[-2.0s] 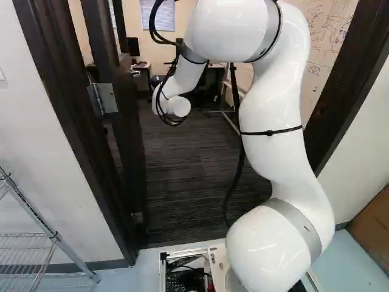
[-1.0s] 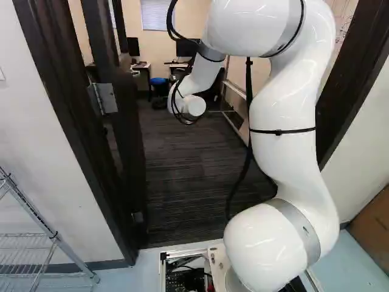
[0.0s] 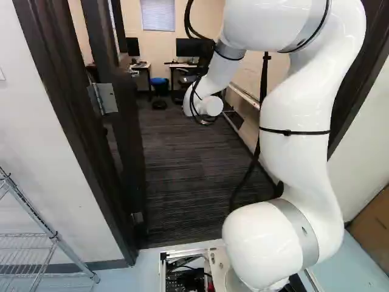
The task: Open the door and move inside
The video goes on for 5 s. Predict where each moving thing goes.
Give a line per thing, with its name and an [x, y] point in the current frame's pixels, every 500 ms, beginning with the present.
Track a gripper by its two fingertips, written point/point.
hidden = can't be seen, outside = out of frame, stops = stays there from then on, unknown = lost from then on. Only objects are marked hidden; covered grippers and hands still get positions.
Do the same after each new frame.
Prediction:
robot's right gripper: [177, 100]/[197, 97] [182, 101]/[202, 97] [187, 101]/[207, 97] [188, 102]/[208, 98] [190, 105]/[211, 102] [193, 112]/[216, 110] [197, 122]/[222, 120] [200, 129]/[226, 127] [201, 132]/[227, 131] stops

